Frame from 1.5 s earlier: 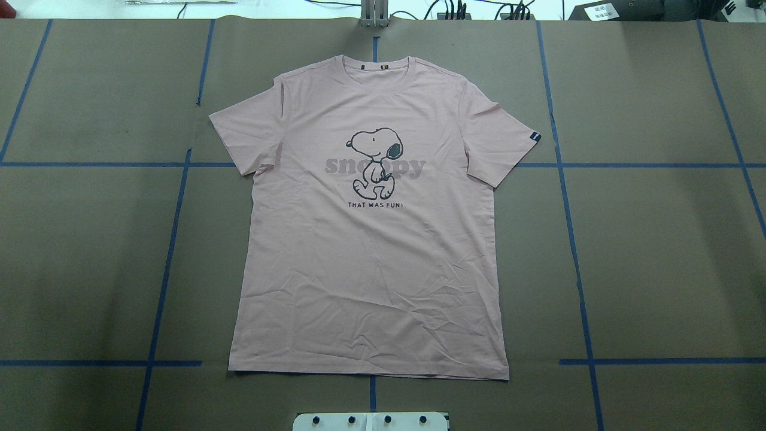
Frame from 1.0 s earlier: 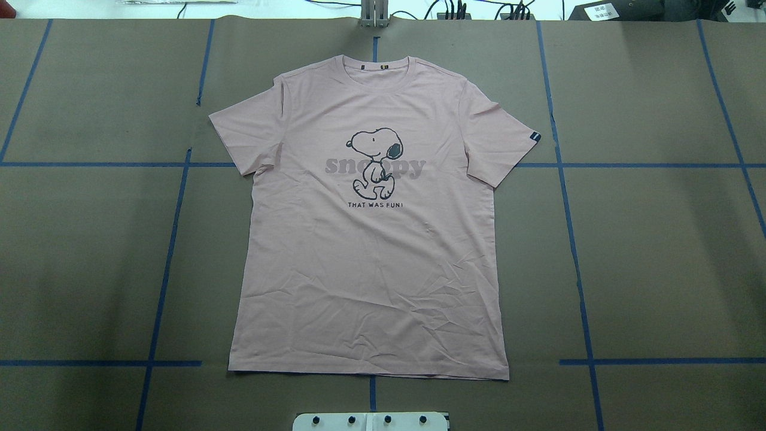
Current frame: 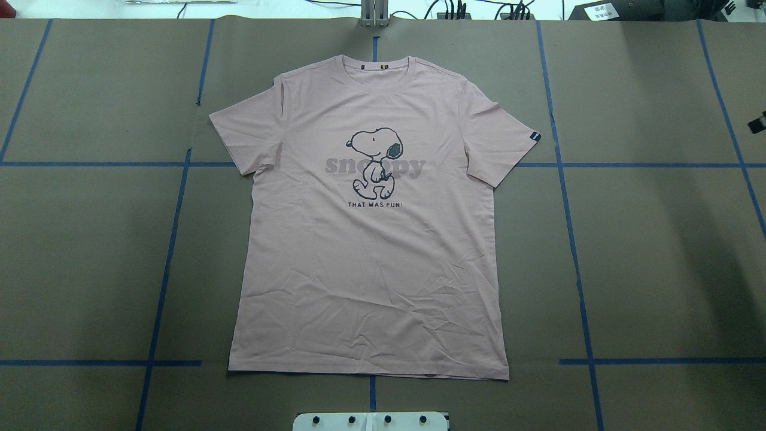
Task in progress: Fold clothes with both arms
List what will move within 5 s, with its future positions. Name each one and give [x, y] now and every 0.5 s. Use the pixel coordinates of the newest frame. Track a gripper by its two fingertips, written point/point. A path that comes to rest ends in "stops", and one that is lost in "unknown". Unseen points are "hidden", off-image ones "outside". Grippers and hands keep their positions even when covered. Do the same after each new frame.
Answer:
robot's left gripper: outside outside [7, 75]/[43, 94] [19, 80]/[56, 96] [22, 79]/[58, 94] [22, 78]/[59, 94] [22, 77]/[59, 92] [24, 74]/[61, 89] stops
robot's right gripper: [750, 129]/outside [618, 115]/[655, 110] [544, 121]/[581, 115] [520, 133]/[557, 129] [514, 139]/[550, 134] [518, 139]/[543, 136] [520, 133]/[524, 132] [499, 120]/[500, 120] [440, 115]/[441, 115] [425, 113]/[426, 113] [415, 106]/[416, 106]

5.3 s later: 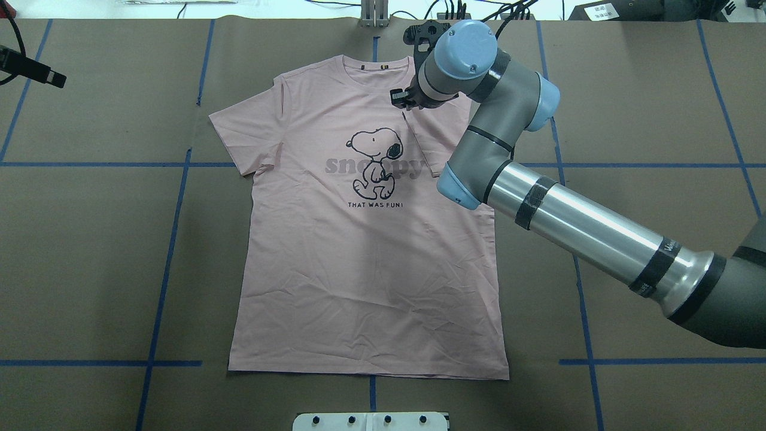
robot's left gripper: [26, 67]/[63, 82] [70, 66]/[109, 73] [149, 77]/[191, 77] [188, 97]/[226, 97] [199, 109]/[233, 110] [201, 111]/[234, 112] [211, 112]/[227, 113] [221, 111]/[221, 111] [244, 104]/[244, 104] [323, 104]/[323, 104] [335, 103]/[336, 103]
robot's right gripper: [410, 106]/[418, 105] [396, 113]/[433, 113] [436, 118]/[481, 122] [481, 114]/[526, 121] [490, 113]/[536, 121] [490, 113]/[535, 121] stops

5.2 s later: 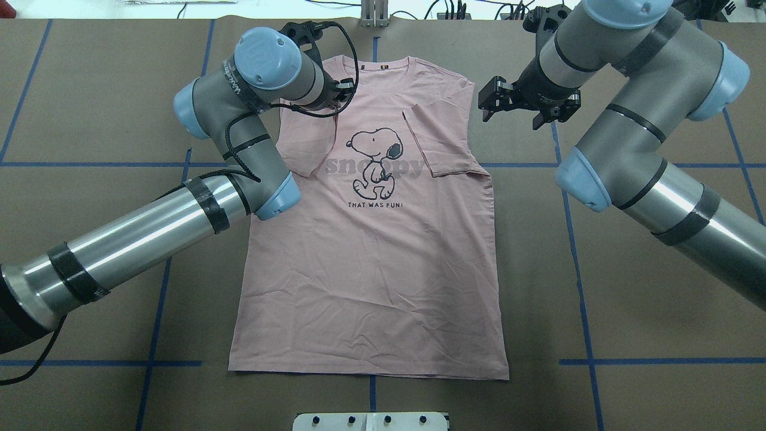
robot's left gripper: [335, 105]/[340, 103] [316, 124]/[353, 115] [265, 152]/[308, 146] [228, 165]/[275, 164] [225, 167]/[272, 167] [228, 166]/[275, 165] [229, 166]/[275, 166] [229, 166]/[276, 165] [229, 166]/[276, 165] [228, 167]/[274, 166] [214, 224]/[260, 216]
robot's right gripper: [486, 118]/[531, 126] [487, 122]/[533, 130] [491, 200]/[539, 207] [452, 302]/[500, 312] [460, 336]/[508, 344] [478, 343]/[525, 351] [476, 353]/[523, 360] [476, 358]/[520, 365] [495, 361]/[498, 362] [490, 361]/[491, 361] [482, 355]/[483, 355]

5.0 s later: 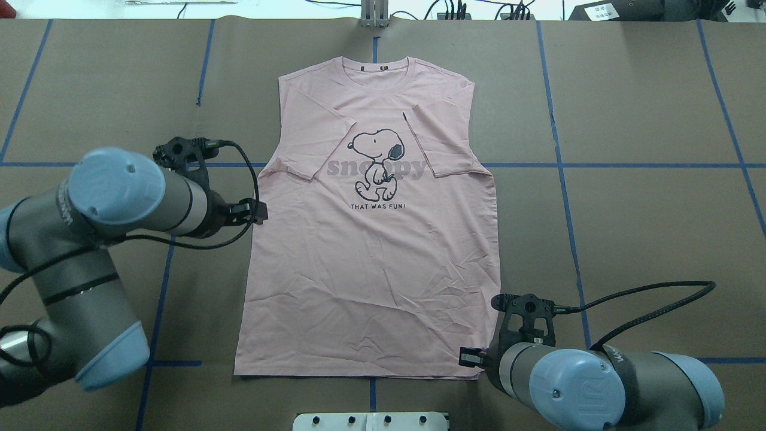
robot's left gripper: [214, 230]/[260, 221] [230, 337]/[275, 320] [231, 371]/[274, 352] [232, 373]/[272, 356] [231, 371]/[270, 355] [213, 374]/[253, 357] [212, 379]/[253, 362] [225, 380]/[265, 364] [226, 378]/[263, 363] [236, 374]/[255, 367] [240, 371]/[253, 365]
robot's right gripper: [482, 354]/[483, 355] [474, 344]/[475, 344] stops

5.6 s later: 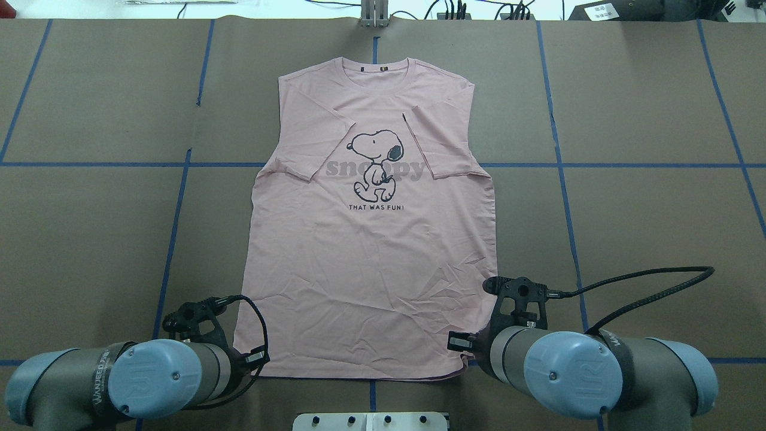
pink Snoopy T-shirt: [372, 227] [372, 230] [374, 252] [377, 282] [376, 254] [374, 225] [370, 209] [364, 196] stops
robot's left gripper: [247, 365]/[248, 365] [248, 370]/[249, 370] [244, 427]/[246, 427] [232, 429]/[233, 428] [232, 323]/[234, 322] [233, 227]/[234, 227] [230, 164]/[231, 164] [232, 149]/[233, 149] [243, 144]/[244, 144] [241, 143]/[252, 141] [221, 133]/[263, 126]
robot's right gripper: [469, 340]/[471, 340] [474, 345]/[475, 345] [506, 400]/[508, 400] [526, 409]/[528, 409] [483, 280]/[484, 280] [496, 197]/[498, 197] [474, 146]/[475, 146] [459, 112]/[460, 112] [452, 102]/[453, 102] [449, 102]/[463, 102] [450, 121]/[489, 122]

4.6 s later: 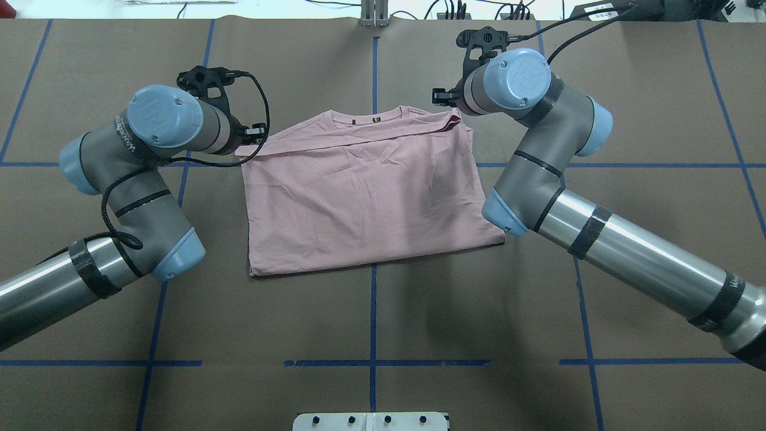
pink Snoopy T-shirt: [365, 192] [365, 192] [365, 192] [365, 192] [365, 192] [365, 192] [365, 192] [371, 196] [382, 207] [399, 230] [417, 256]
robot's left gripper: [236, 141]/[256, 138] [223, 132]/[265, 124] [224, 128]/[269, 119] [226, 129]/[271, 118] [226, 129]/[271, 118] [227, 128]/[271, 118] [227, 128]/[272, 118] [227, 129]/[272, 118] [227, 129]/[272, 119] [227, 128]/[272, 118] [232, 135]/[277, 125]
robot's right gripper: [446, 103]/[465, 103] [458, 132]/[501, 134] [478, 197]/[523, 200] [478, 223]/[522, 224] [478, 227]/[522, 228] [477, 227]/[517, 228] [491, 228]/[498, 228] [495, 230]/[495, 230] [517, 274]/[517, 274] [530, 365]/[530, 365] [526, 422]/[543, 422]

